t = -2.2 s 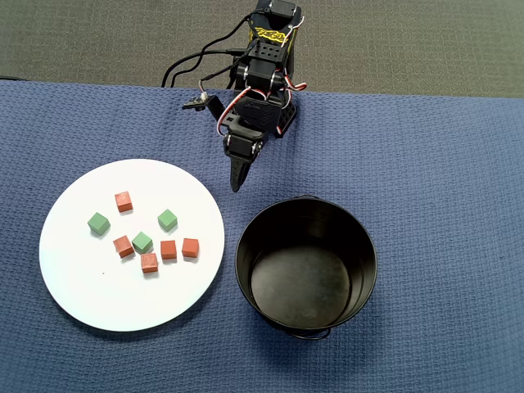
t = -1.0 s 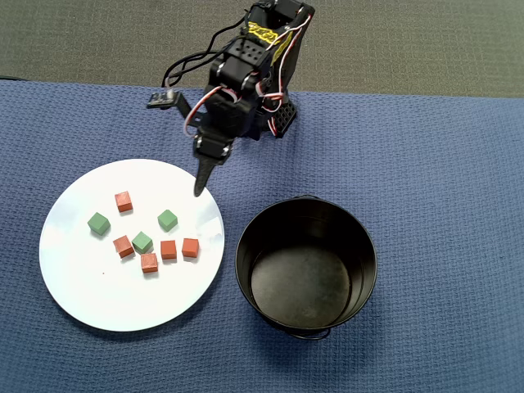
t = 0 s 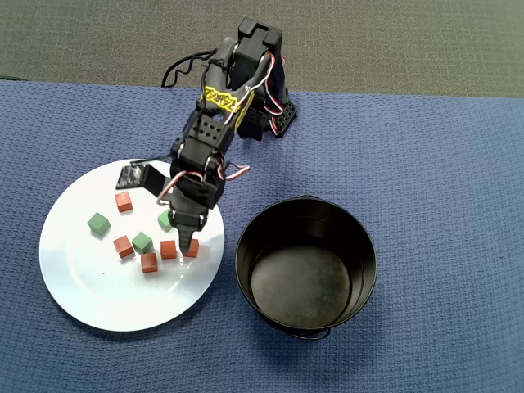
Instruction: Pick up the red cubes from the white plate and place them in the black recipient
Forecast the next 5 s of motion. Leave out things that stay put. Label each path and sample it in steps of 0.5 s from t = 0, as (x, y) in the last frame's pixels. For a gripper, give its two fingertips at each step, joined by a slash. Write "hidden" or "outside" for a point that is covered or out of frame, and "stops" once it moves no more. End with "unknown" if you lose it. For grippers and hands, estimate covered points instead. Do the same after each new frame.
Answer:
red cube: (190, 247) (190, 247) (190, 247) (194, 235) (240, 233) (310, 251) (327, 263) stops
red cube: (168, 250) (168, 250) (168, 250) (168, 250) (168, 250) (168, 250) (168, 250) (168, 249) (168, 248) (168, 246) (178, 247)
gripper: (189, 233)/(186, 243) (190, 241)/(188, 252) (190, 242)/(189, 250) (185, 233)/(185, 236) (244, 229)/(244, 231) (285, 238)/(289, 253) (196, 229)/(192, 246) (170, 230)/(175, 248) (160, 239)/(166, 256) (163, 239)/(168, 257) (161, 243)/(161, 245)

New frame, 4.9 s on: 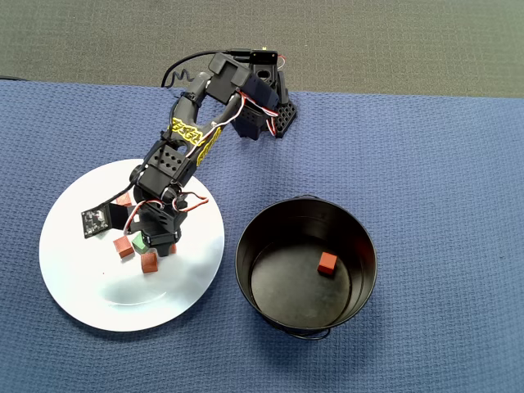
red cube: (168, 245) (221, 255) (274, 266) (308, 271) stops
red cube: (124, 201) (124, 201) (124, 201) (124, 201) (124, 201) (124, 201) (124, 201) (124, 201) (124, 201) (115, 200) (169, 221)
gripper: (161, 243)/(162, 247) (162, 229)/(162, 232) (251, 245)/(253, 248) (202, 232)/(205, 251) (132, 188)/(125, 199) (115, 188)/(119, 204) (112, 190)/(118, 206) (114, 198)/(118, 214) (120, 201)/(123, 213) (114, 200)/(114, 202) (147, 224)/(147, 226)

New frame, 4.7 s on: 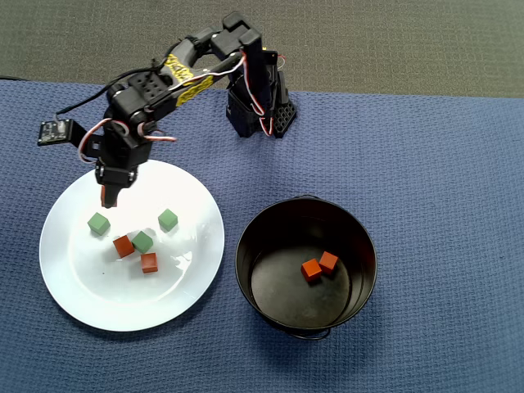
red cube: (311, 270) (311, 270) (316, 270) (322, 269) stops
red cube: (109, 196) (209, 238) (245, 266) (282, 295) stops
red cube: (149, 263) (149, 263) (149, 263) (149, 263) (149, 263) (149, 263) (149, 263) (149, 263) (149, 250) (149, 238) (210, 251)
gripper: (107, 196)/(107, 198) (203, 240)/(204, 242) (272, 245)/(285, 263) (139, 234)/(133, 252) (153, 253)/(147, 270) (173, 255)/(176, 273) (159, 253)/(161, 271) (149, 255)/(150, 273) (147, 254)/(147, 259) (134, 240)/(133, 242) (229, 248)/(230, 250)

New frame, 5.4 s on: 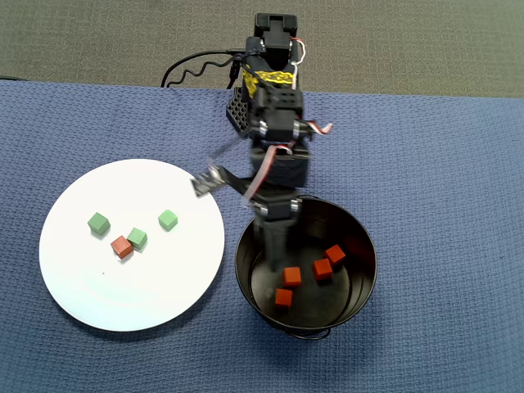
red cube: (122, 246) (122, 246) (122, 246) (122, 246) (122, 246) (122, 246) (122, 246) (119, 246) (163, 254) (219, 264) (257, 274)
gripper: (268, 250)/(275, 265) (123, 214)/(111, 227) (82, 218)/(86, 235) (87, 234)/(100, 249) (104, 245)/(117, 259) (106, 247)/(119, 261) (111, 247)/(122, 259) (112, 246)/(114, 248) (107, 243)/(109, 245) (195, 261)/(197, 263) (254, 275)/(254, 277)

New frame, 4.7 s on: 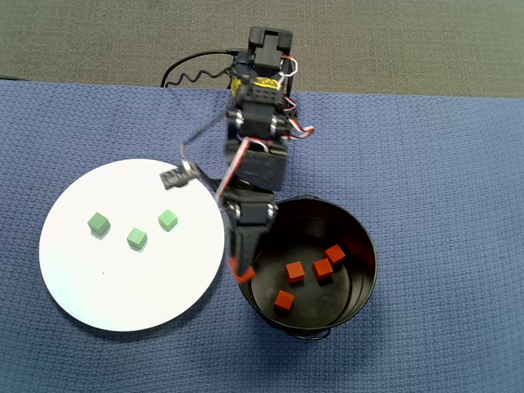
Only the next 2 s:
red cube: (295, 272) (295, 269) (295, 266) (293, 256) (293, 254)
red cube: (242, 269) (268, 277) (294, 286) (322, 305) (327, 309)
gripper: (236, 267)/(237, 268) (276, 272)/(276, 274) (298, 252)/(299, 258) (224, 200)/(220, 208) (226, 184)/(226, 185)

